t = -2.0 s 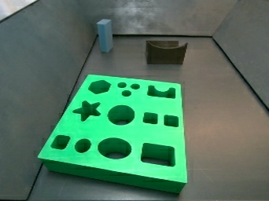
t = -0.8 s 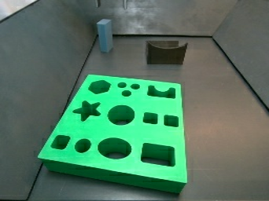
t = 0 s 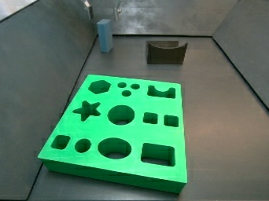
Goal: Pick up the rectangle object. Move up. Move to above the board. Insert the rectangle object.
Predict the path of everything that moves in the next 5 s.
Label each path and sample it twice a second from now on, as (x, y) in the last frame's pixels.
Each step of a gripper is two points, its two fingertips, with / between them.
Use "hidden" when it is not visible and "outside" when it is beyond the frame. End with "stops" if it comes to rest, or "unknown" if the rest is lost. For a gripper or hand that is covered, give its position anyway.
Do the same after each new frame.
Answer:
blue rectangular block: (105, 36) (105, 36) (105, 36) (100, 35) (98, 32) (97, 29) (96, 19) (103, 7) (108, 0) hidden hidden
gripper: (117, 20)/(94, 19) (115, 28)/(93, 26) (114, 38)/(93, 36) (106, 38)/(97, 37) (104, 37)/(95, 36) (104, 32)/(94, 31) (103, 23)/(93, 22) (110, 9)/(100, 8) outside outside outside

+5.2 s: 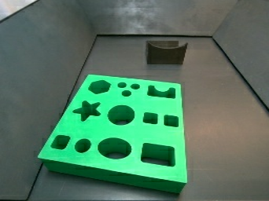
blue rectangular block: hidden hidden hidden hidden hidden hidden (124, 0) (124, 1) (124, 7) (125, 23) (127, 48)
gripper: outside outside outside outside outside outside outside outside (128, 12)/(125, 4) (127, 29)/(128, 20) (125, 62)/(130, 51)

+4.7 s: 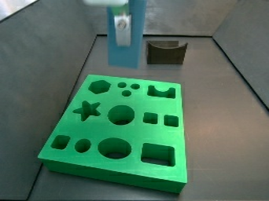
blue rectangular block: (126, 31) (129, 59) (145, 74) (159, 91) (166, 103) hidden hidden hidden hidden hidden hidden
gripper: (126, 42)/(129, 33) (127, 71)/(133, 59) (140, 87)/(144, 73) (167, 104)/(164, 87) (166, 129)/(164, 109) (163, 139)/(160, 120) (160, 151)/(158, 130) (159, 150)/(157, 130) (162, 148)/(161, 128) stops

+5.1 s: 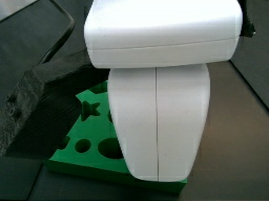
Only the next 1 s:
gripper: (161, 147)/(160, 128) (166, 148)/(164, 129) (160, 160)/(161, 140)

